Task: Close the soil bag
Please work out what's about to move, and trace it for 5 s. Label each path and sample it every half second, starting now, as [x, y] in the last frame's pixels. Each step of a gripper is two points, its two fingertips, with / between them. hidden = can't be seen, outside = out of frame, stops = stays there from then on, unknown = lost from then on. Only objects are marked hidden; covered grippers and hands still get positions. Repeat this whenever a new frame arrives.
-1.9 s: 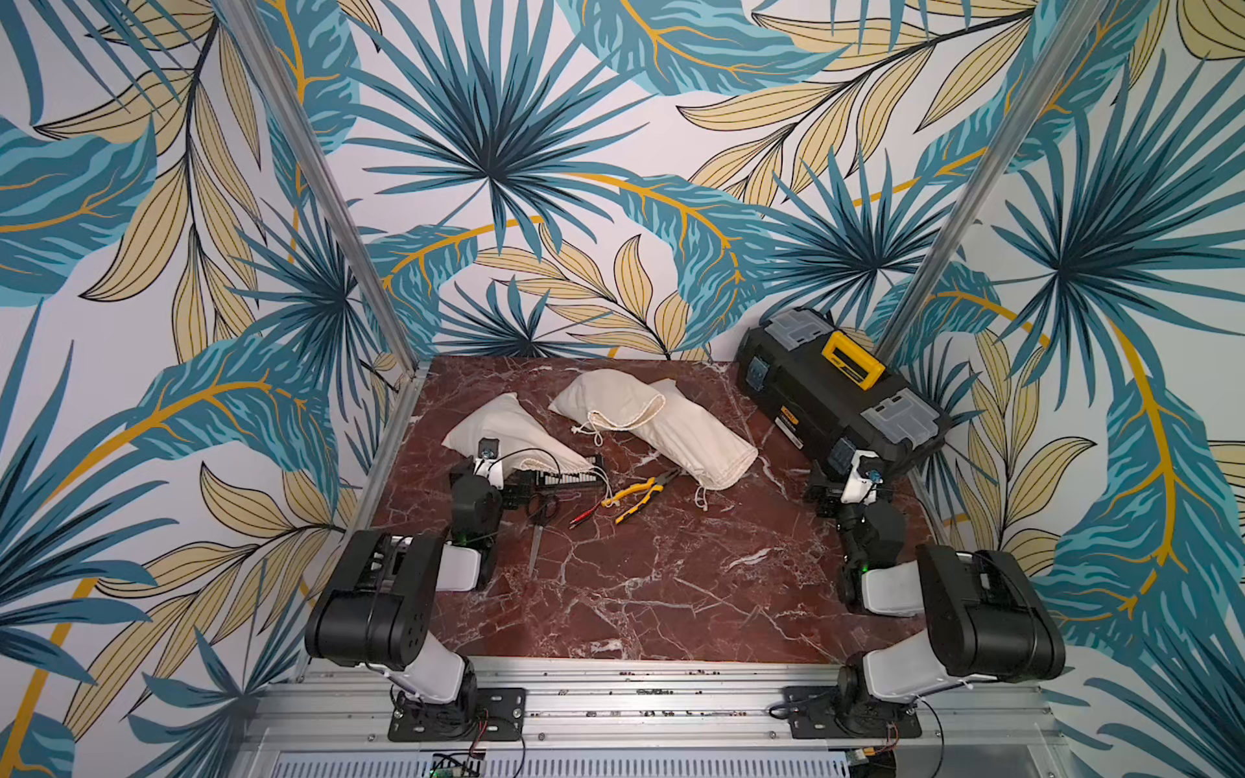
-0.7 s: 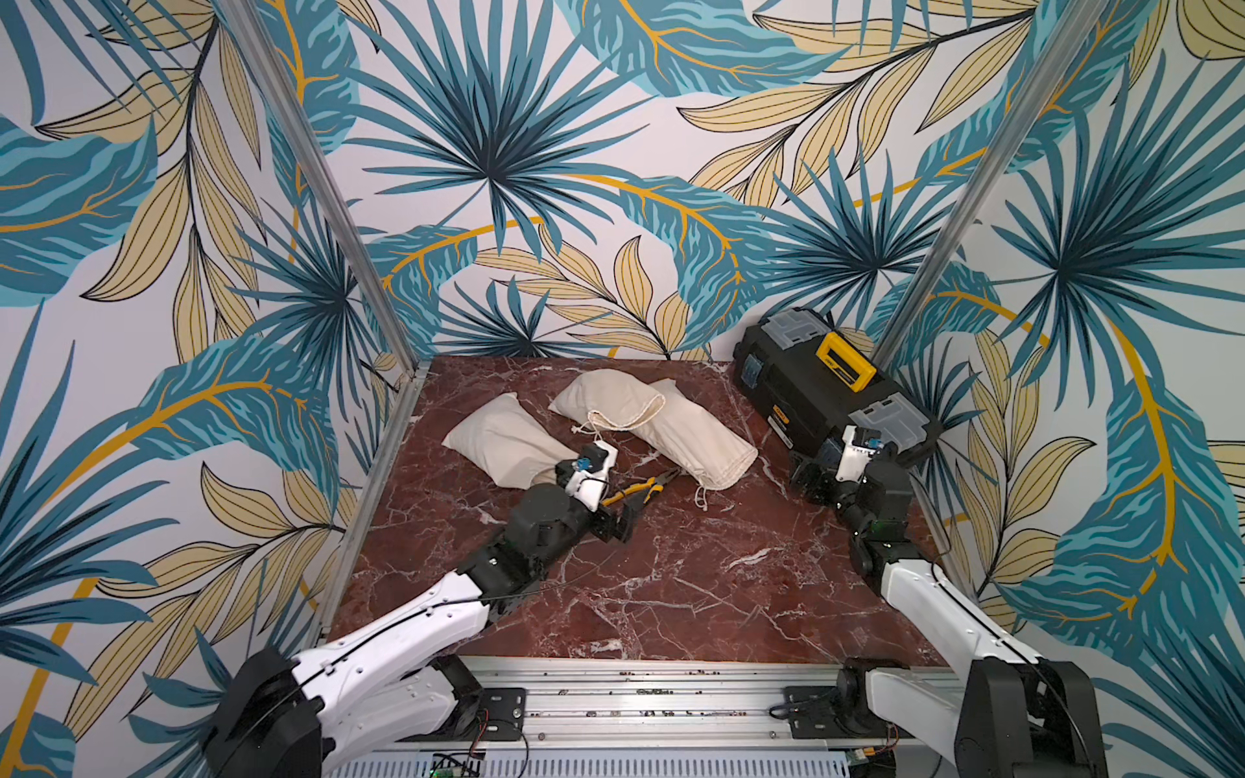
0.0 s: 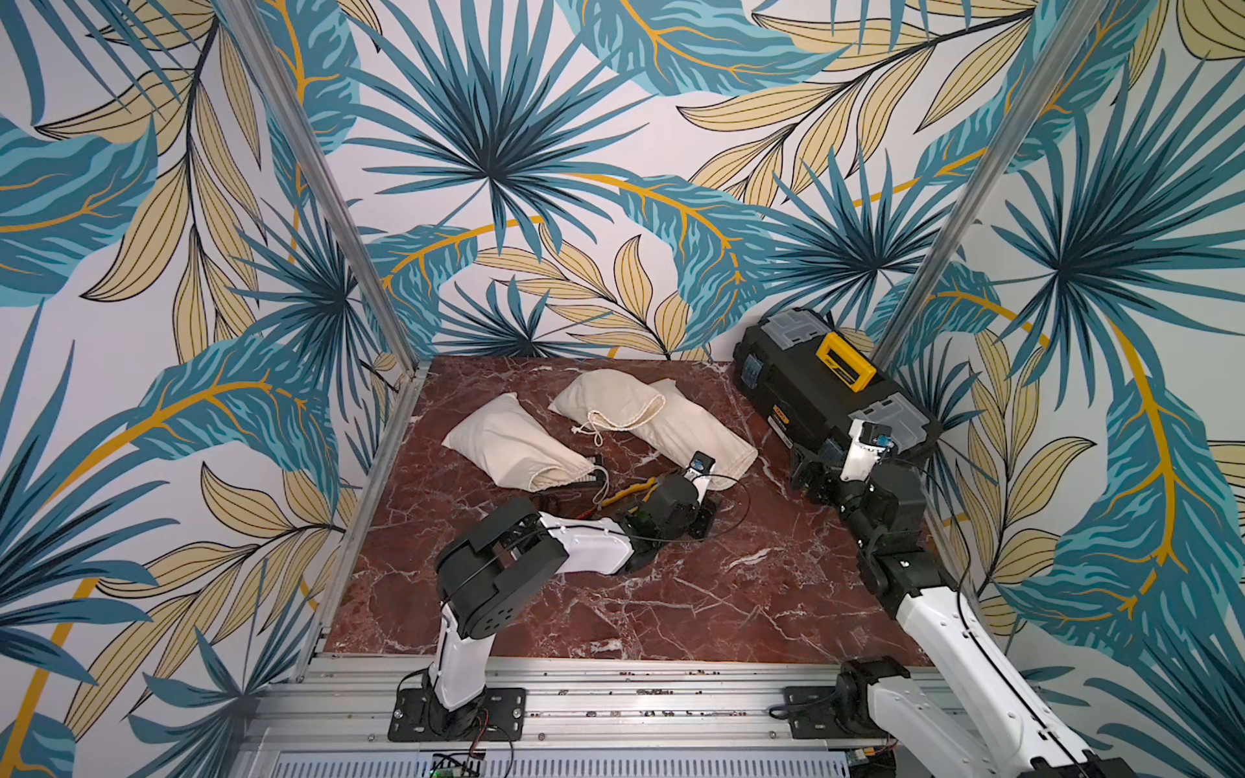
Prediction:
cream drawstring cloth bag: [698, 436] [690, 432] [684, 432] [675, 429] [668, 434] [659, 442] [666, 445] [673, 449] [671, 453] [671, 449] [670, 462]
cream drawstring cloth bag: [607, 401] [609, 406] [609, 407] [604, 405] [603, 406] [606, 410] [611, 419] [616, 428] [619, 430] [620, 429] [608, 419]
robot's left gripper: [703, 491]/[719, 500] [686, 457]/[686, 457] [678, 461]/[678, 461] [660, 444]/[660, 444] [656, 423]/[656, 423] [680, 414]/[680, 414] [652, 413]/[652, 413] [639, 415]/[639, 415] [648, 395]/[648, 395] [640, 397]/[640, 397] [568, 369]/[568, 369]
robot's right gripper: [794, 447]/[842, 453] [735, 457]/[778, 445] [682, 469]/[706, 441] [683, 439]/[685, 437] [692, 442]/[709, 429] [655, 425]/[671, 409] [706, 429]/[713, 425] [733, 418]/[746, 416] [698, 418]/[722, 407] [704, 420]/[716, 415] [793, 450]/[808, 450]

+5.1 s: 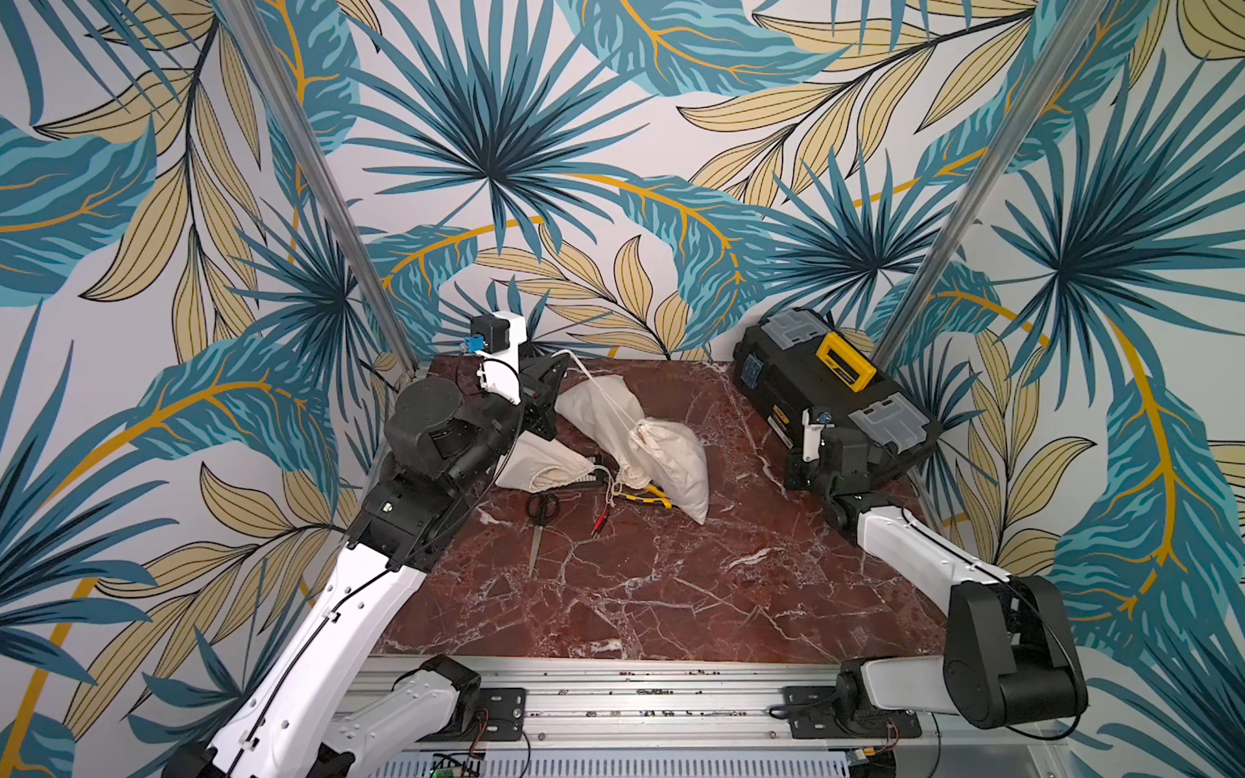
cream drawstring cloth bag: [669, 465] [654, 482] [654, 480] [656, 479] [661, 470] [679, 461] [716, 464] [720, 467] [715, 468] [697, 467] [694, 465]
robot's left gripper: [571, 357]/[571, 357] [628, 373]/[628, 373] [637, 370]/[637, 370] [639, 369]/[639, 369] [611, 387]/[611, 387] [615, 394]/[615, 394] [640, 412]/[640, 412] [625, 396]/[625, 396] [661, 362]/[661, 362] [669, 344]/[669, 344] [668, 341]/[668, 341]
robot's right gripper: [787, 453]/[802, 453] [722, 438]/[749, 424] [639, 460]/[657, 427] [610, 442]/[617, 428] [656, 427]/[661, 423] [704, 411]/[709, 409] [762, 404]/[767, 403] [744, 416]/[748, 414] [703, 415]/[713, 408] [671, 408]/[687, 392] [659, 391]/[665, 384]

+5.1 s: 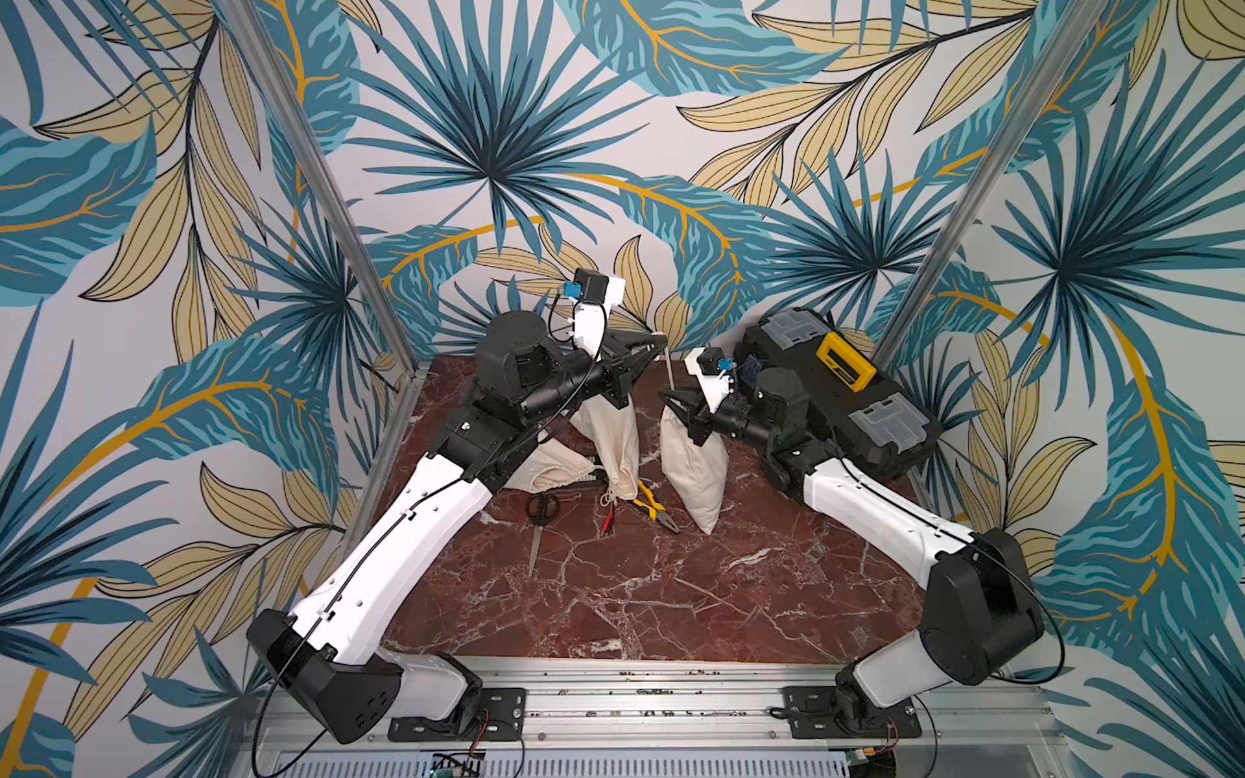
cream drawstring cloth bag: [694, 465] [691, 464] [700, 442] [714, 430] [729, 433] [745, 436] stops
cream drawstring cloth bag: [611, 430] [611, 430] [611, 430] [609, 427] [605, 421] [601, 416] [608, 424] [615, 432] [622, 440] [629, 448] [628, 452]
robot's left gripper: [666, 342]/[666, 342] [619, 372]/[619, 372] [610, 378]/[610, 378] [652, 409]/[671, 420] [592, 471]/[625, 485] [617, 489]/[628, 492] [611, 456]/[611, 456] [624, 451]/[624, 451] [623, 462]/[623, 462] [601, 464]/[601, 464] [609, 444]/[609, 444]
robot's right gripper: [660, 394]/[663, 389] [686, 409]/[692, 404] [705, 389]/[709, 387] [775, 363]/[780, 362] [795, 412]/[831, 413] [786, 427]/[829, 427] [704, 453]/[737, 438] [644, 480]/[674, 441] [631, 459]/[647, 437] [664, 443]/[667, 440] [674, 449]/[694, 432]

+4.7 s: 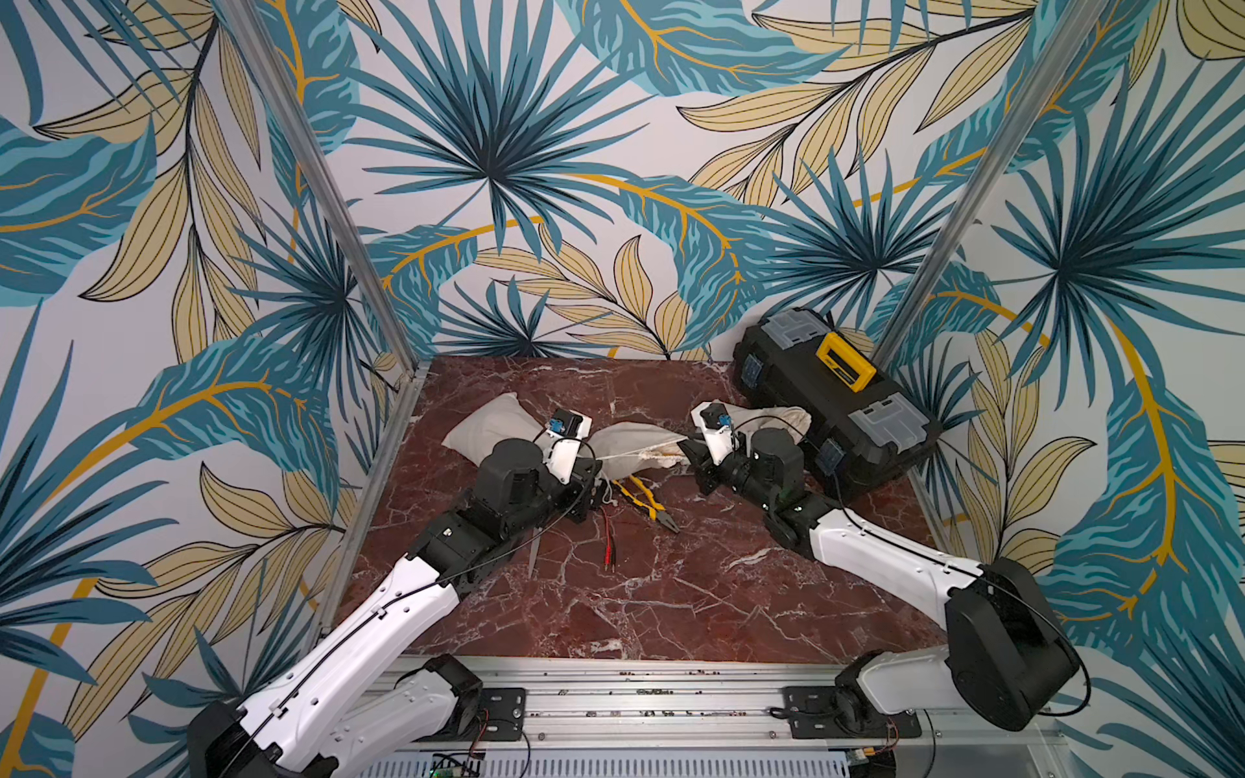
cream drawstring cloth bag: [630, 449] [627, 454] [624, 457] [624, 457] [630, 461] [621, 457] [615, 469] [617, 469] [632, 457] [611, 485] [590, 514]
robot's left gripper: [597, 463]/[597, 463] [616, 429]/[616, 429] [620, 428]/[620, 428] [622, 427]/[622, 427] [598, 445]/[598, 445] [580, 406]/[580, 406] [602, 408]/[602, 408] [593, 409]/[593, 409] [581, 425]/[581, 425] [589, 402]/[589, 402] [597, 401]/[597, 401]
robot's right gripper: [682, 440]/[688, 436] [650, 453]/[676, 423] [612, 441]/[631, 416] [605, 429]/[615, 414] [665, 435]/[670, 432] [681, 450]/[699, 441] [599, 463]/[620, 425] [594, 438]/[599, 431] [683, 453]/[694, 448] [661, 466]/[682, 449] [584, 484]/[606, 441]

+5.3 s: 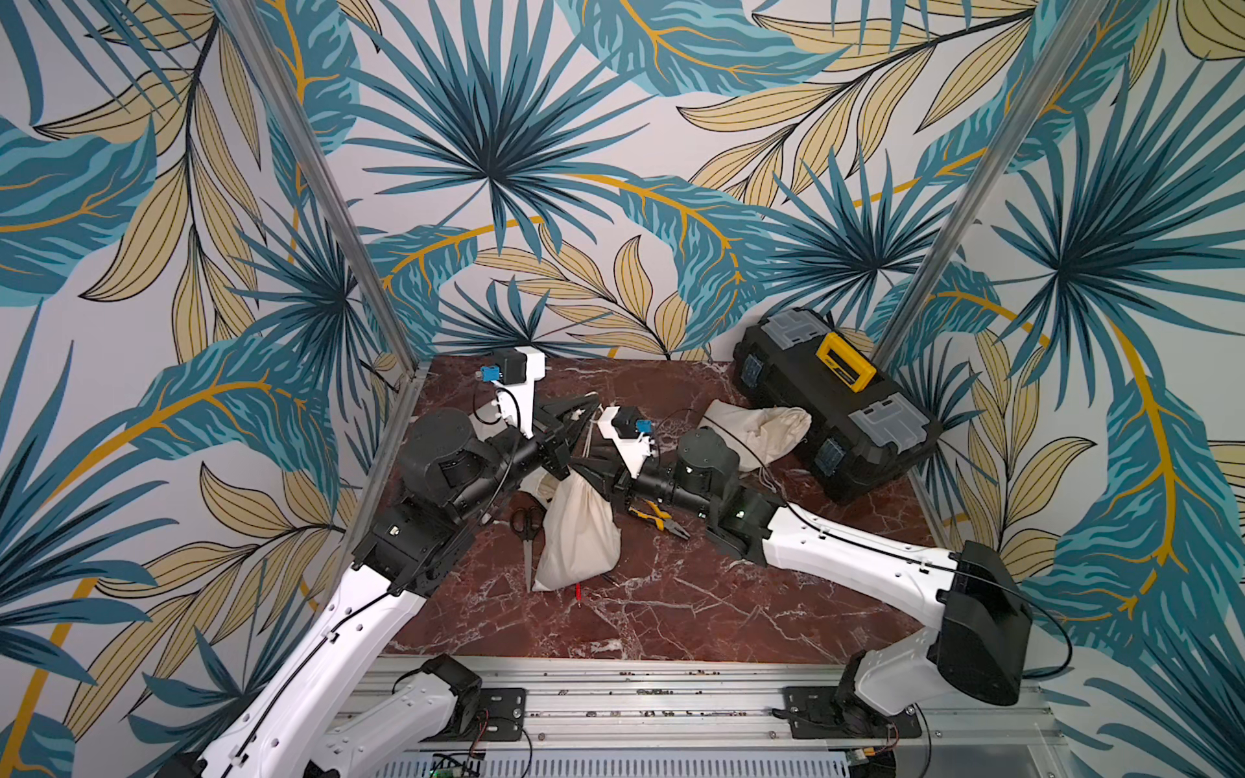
cream drawstring cloth bag: [578, 531] [615, 506] [663, 445] [685, 408] [675, 438] [667, 447] [670, 440] [676, 383] [694, 375] [712, 381] [712, 381]
yellow-handled pliers: [657, 517] [667, 518] [681, 512] [683, 513] [683, 513] [683, 513] [683, 513] [684, 517] [685, 517] [685, 517] hidden
robot's left gripper: [597, 399]/[597, 399] [576, 410]/[576, 410] [582, 393]/[582, 393] [638, 432]/[638, 432] [637, 442]/[637, 442] [631, 441]/[631, 441] [563, 445]/[563, 445] [585, 425]/[585, 425] [647, 451]/[658, 454] [542, 436]/[583, 441] [518, 477]/[564, 478]
robot's right gripper: [569, 461]/[579, 446] [630, 471]/[636, 467] [677, 372]/[679, 371] [699, 401]/[712, 396] [690, 426]/[719, 412] [674, 431]/[693, 420] [697, 420]/[703, 417] [699, 355]/[700, 355] [731, 385]/[749, 382] [678, 426]/[709, 414] [586, 496]/[609, 480]

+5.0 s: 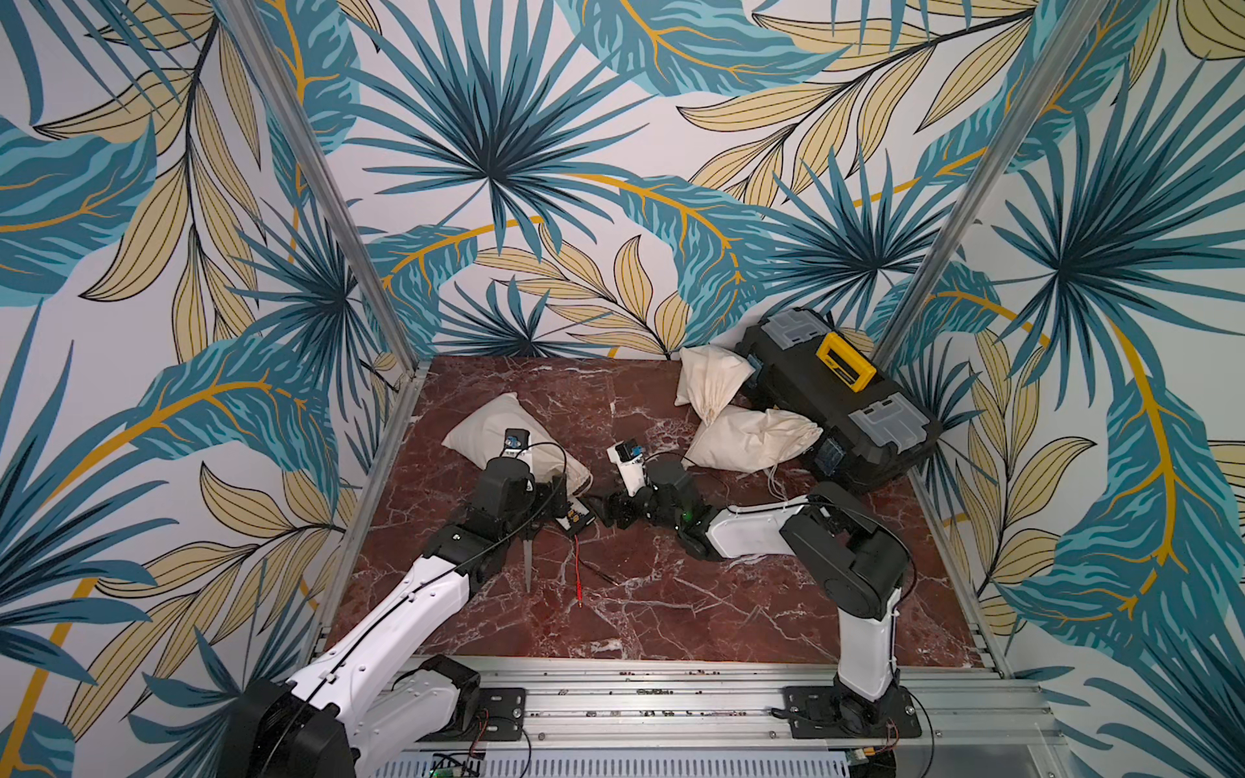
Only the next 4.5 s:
cream drawstring cloth bag: [512, 443] [512, 443] [535, 439] [593, 442] [625, 449] [631, 455] [640, 457] [656, 465] [658, 464] [627, 445]
robot's left gripper: [518, 477]/[564, 478] [517, 483]/[559, 482] [532, 481]/[533, 481] [590, 421]/[597, 423] [626, 408]/[649, 426] [663, 403]/[681, 428] [682, 402]/[686, 407] [705, 412]/[706, 414] [677, 401]/[681, 404] [609, 372]/[613, 375]
robot's right gripper: [586, 496]/[609, 480] [582, 488]/[589, 483] [612, 464]/[612, 464] [672, 380]/[673, 380] [686, 388]/[687, 387] [679, 395]/[680, 394] [685, 399]/[686, 398] [737, 422]/[738, 421] [770, 429]/[771, 429] [707, 396]/[708, 395]

